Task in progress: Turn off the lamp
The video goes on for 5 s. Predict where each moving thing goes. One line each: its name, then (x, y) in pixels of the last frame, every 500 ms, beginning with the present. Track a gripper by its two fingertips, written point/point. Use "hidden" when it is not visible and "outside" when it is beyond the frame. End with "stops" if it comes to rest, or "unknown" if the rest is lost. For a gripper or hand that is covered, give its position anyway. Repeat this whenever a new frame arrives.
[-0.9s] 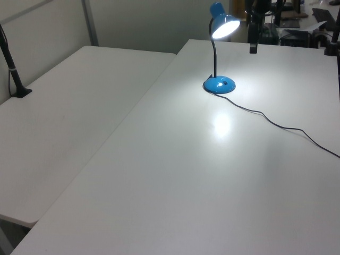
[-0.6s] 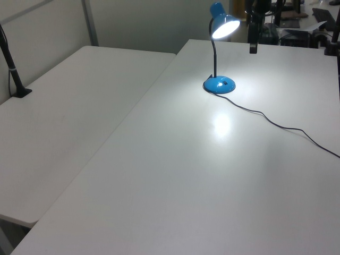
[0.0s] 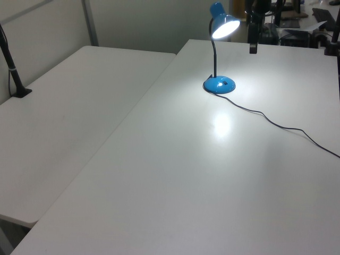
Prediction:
gripper: (258, 39)/(253, 53) (256, 47)/(255, 53) (255, 52)/(255, 52) (250, 50)/(250, 50) (242, 66)/(242, 66) (232, 80)/(232, 80) (228, 82)/(228, 82) (227, 82)/(227, 82) (227, 81)/(227, 81) (227, 83)/(227, 84) (228, 85)/(228, 85)

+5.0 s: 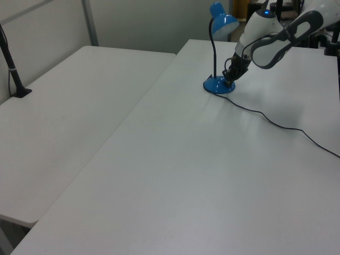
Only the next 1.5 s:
gripper: (228, 85)/(228, 85) (225, 89)/(225, 89) (239, 77)/(239, 77) (259, 45)/(257, 49)

